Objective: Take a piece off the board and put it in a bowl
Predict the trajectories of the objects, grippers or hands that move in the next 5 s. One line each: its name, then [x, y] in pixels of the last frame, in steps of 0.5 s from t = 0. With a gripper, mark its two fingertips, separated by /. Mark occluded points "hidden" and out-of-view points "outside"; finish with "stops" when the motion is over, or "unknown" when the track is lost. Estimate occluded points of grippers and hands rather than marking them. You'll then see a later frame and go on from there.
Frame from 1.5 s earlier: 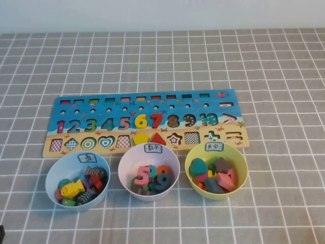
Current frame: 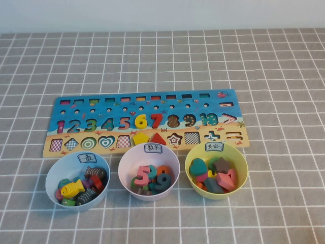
robot's left gripper: outside outside [20, 149]/[20, 149] [99, 113]/[99, 113] [139, 112]/[139, 112] [139, 113]/[151, 114] [133, 120]/[148, 122] [128, 121]/[146, 123] [132, 119]/[149, 121] [132, 121]/[147, 122] [136, 121]/[146, 122]

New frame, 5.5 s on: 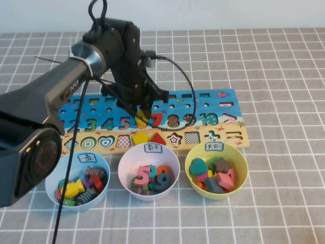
yellow number 6 piece: [141, 116] [135, 92] [115, 103] hidden [148, 164] hidden hidden hidden hidden hidden [141, 163]
robot's left gripper: [137, 115]/[147, 116] [132, 78]/[143, 80] [102, 108]/[115, 112] [132, 158]/[143, 165] [142, 165]/[152, 171] [132, 155]/[142, 160] [134, 159]/[144, 164] [136, 161]/[146, 166] [135, 157]/[153, 165] [142, 150]/[142, 151] [97, 153]/[97, 153]

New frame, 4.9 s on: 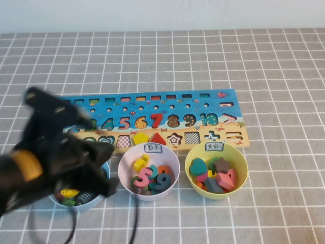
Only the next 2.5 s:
robot's left gripper: [109, 150]/[109, 150] [76, 180]/[76, 180] [74, 181]/[74, 181] outside outside outside

